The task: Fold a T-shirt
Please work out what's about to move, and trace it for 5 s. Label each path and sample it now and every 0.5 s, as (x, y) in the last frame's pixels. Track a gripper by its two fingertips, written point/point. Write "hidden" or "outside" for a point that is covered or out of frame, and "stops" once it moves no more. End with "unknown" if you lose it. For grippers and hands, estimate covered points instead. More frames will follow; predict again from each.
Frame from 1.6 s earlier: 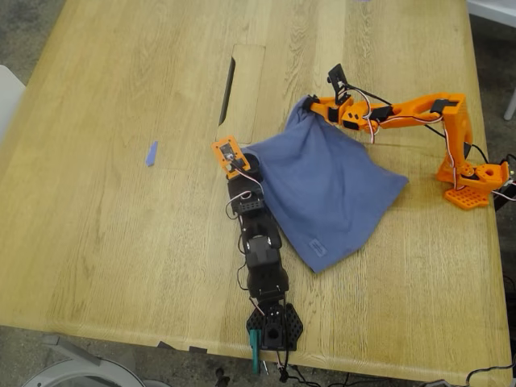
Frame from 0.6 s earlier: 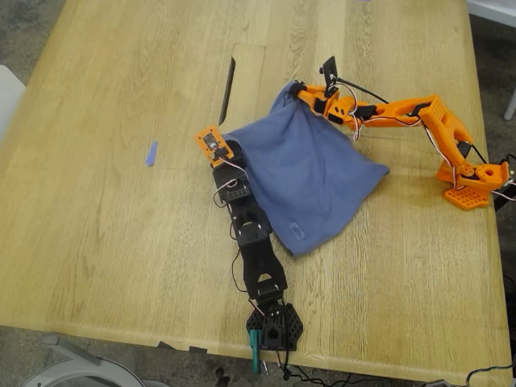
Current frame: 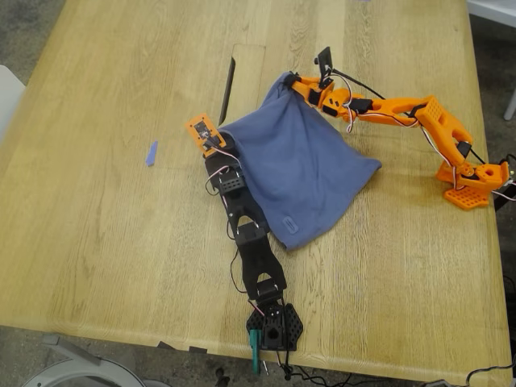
blue T-shirt: (294, 162) (296, 164) (297, 166) (300, 170) (305, 175) (308, 179) (312, 184) (316, 190) (320, 196) (323, 199) (325, 202)
left gripper: (215, 133)/(220, 131) (220, 138)/(225, 136) (225, 142)/(229, 141) (232, 150)/(236, 148) (242, 160)/(247, 159) (258, 171)/(263, 170) (274, 185)/(279, 185) (290, 199)/(295, 200) (304, 213)/(308, 214) (313, 225)/(318, 227) (320, 237)/(325, 239)
right gripper: (285, 78)/(284, 83) (293, 80)/(292, 85) (300, 83)/(301, 87) (309, 90)/(311, 95) (321, 103)/(324, 107) (334, 117)/(338, 121) (345, 128)/(349, 131) (356, 137)/(360, 141) (366, 151)/(370, 154) (374, 163)/(378, 167) (378, 170)/(382, 173)

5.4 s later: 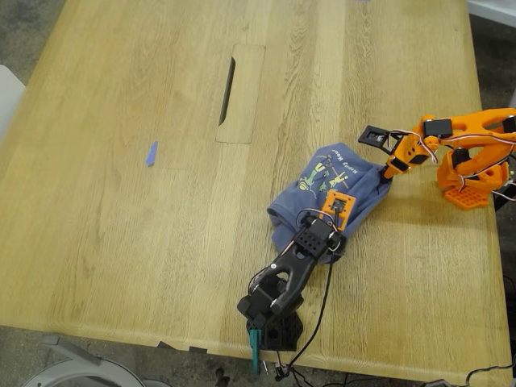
blue T-shirt: (326, 204) (327, 211) (328, 215) stops
left gripper: (324, 247)/(329, 249) (330, 263)/(335, 266) (303, 259)/(332, 277) (272, 243)/(328, 273) (272, 231)/(332, 252) (272, 219)/(337, 230) (276, 210)/(335, 215) (283, 207)/(323, 210) (291, 204)/(311, 204) (286, 205)/(296, 204) (273, 209)/(280, 207)
right gripper: (381, 174)/(385, 177) (385, 186)/(389, 189) (386, 189)/(391, 192) (384, 185)/(389, 188) (379, 177)/(384, 181) (374, 169)/(378, 173) (369, 168)/(373, 172) (364, 177)/(368, 181) (359, 185)/(362, 190) (370, 183)/(373, 188) (390, 174)/(394, 178)

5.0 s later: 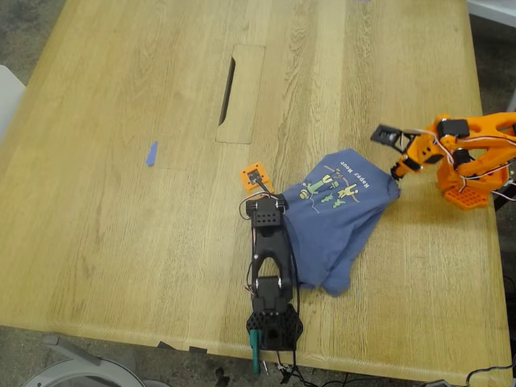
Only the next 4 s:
left gripper: (273, 209)/(280, 207) (289, 208)/(296, 206) (305, 207)/(311, 205) (311, 206)/(318, 205) (280, 207)/(286, 205) (239, 221)/(244, 218) (200, 250)/(203, 246) (195, 297)/(194, 291) (200, 310)/(198, 305)
right gripper: (390, 174)/(394, 178) (374, 178)/(378, 183) (357, 183)/(361, 187) (350, 186)/(353, 190) (376, 183)/(380, 187) (400, 157)/(403, 162) (425, 123)/(426, 128) (460, 118)/(461, 123) (472, 127)/(475, 131)

